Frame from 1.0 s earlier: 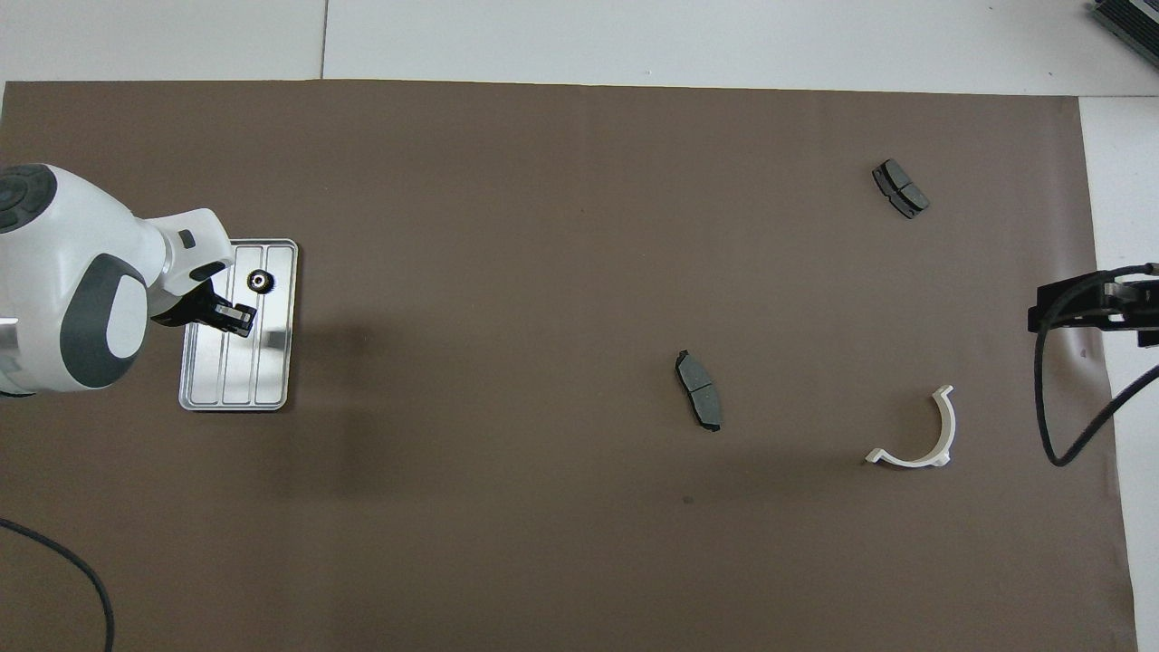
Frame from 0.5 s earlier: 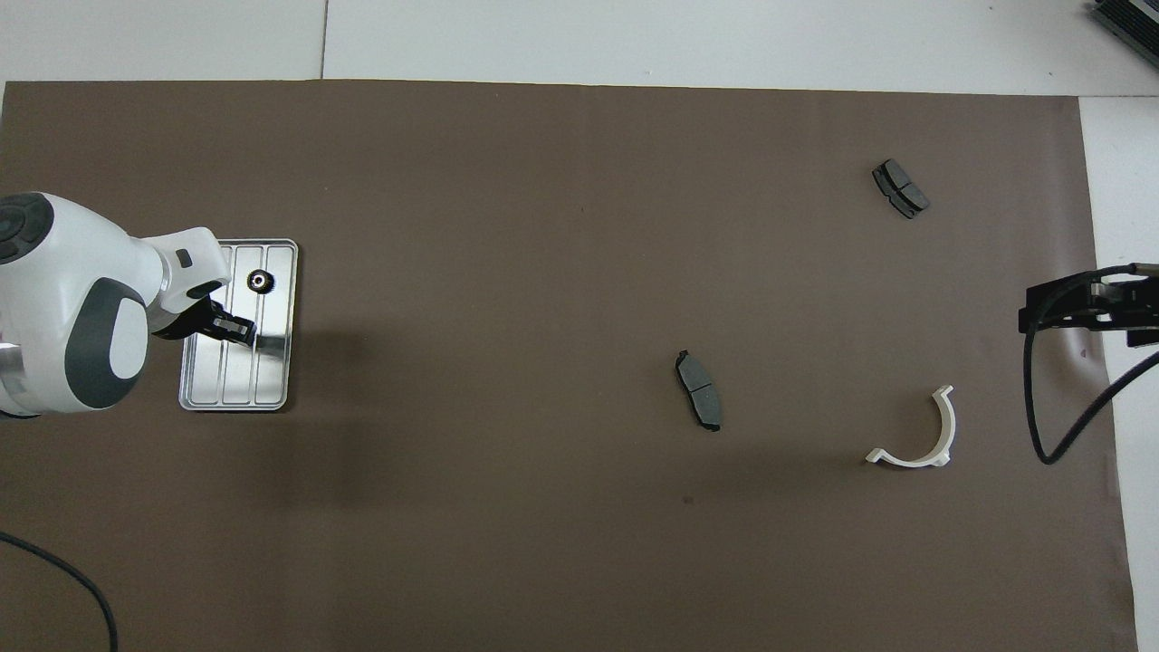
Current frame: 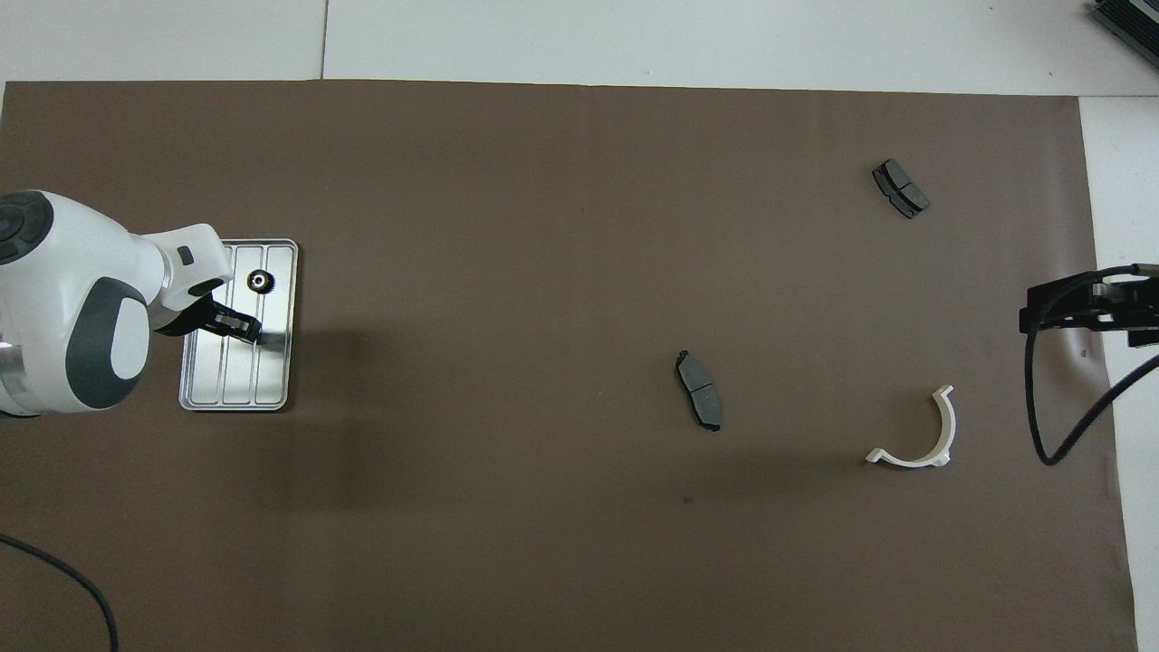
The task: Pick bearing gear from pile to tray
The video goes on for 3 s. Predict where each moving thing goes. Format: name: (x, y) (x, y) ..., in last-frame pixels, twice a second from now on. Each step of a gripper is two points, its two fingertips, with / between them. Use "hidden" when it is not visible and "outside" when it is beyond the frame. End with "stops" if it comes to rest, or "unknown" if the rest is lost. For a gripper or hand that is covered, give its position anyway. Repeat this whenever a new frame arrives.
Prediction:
robot's left gripper: (247, 321)/(215, 312) (201, 315)/(166, 306) (122, 341)/(58, 325) (42, 349)/outside (40, 326)/outside (54, 284)/outside (54, 292)/outside

